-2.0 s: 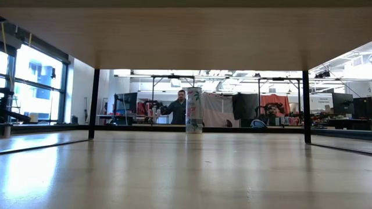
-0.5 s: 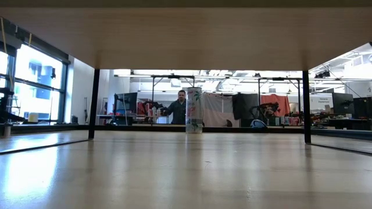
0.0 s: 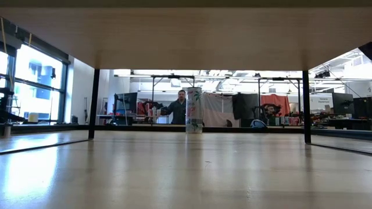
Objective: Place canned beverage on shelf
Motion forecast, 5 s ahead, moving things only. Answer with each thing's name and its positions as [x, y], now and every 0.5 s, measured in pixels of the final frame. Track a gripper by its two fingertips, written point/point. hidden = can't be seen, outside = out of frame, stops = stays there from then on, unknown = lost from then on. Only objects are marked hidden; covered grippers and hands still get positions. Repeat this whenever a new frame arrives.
right gripper: outside outside outside [181, 83]/[204, 87] [183, 95]/[203, 97] [182, 93]/[199, 93] outside outside outside outside outside

